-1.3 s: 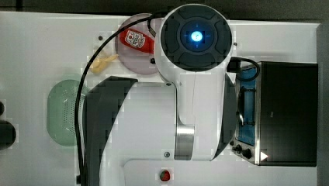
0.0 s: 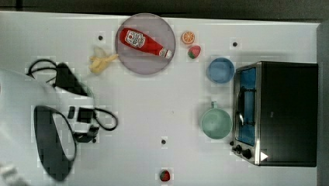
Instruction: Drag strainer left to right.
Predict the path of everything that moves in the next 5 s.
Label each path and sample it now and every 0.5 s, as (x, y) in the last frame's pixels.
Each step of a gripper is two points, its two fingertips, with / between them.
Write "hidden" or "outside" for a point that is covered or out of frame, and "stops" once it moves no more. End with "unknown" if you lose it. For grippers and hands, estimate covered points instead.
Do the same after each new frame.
green oval strainer: (70, 113) (70, 113) (70, 113) (74, 113) (81, 111) (98, 110) (123, 110) (145, 112) (160, 113) (175, 116) (177, 116)
gripper: (88, 129)/(72, 103) (64, 137)/(60, 113) (78, 121)/(76, 98) (92, 125)/(92, 105) (98, 121)/(98, 101) (115, 125)/(116, 105) (139, 121)/(141, 100) (160, 121)/(162, 100) (174, 120)/(175, 100) (186, 125)/(188, 105) (190, 122)/(189, 101)

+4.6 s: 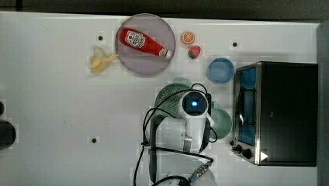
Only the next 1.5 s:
gripper: (188, 125)/(189, 105) (190, 123)/(188, 101) (185, 119)/(172, 97) (202, 119)/(177, 87)

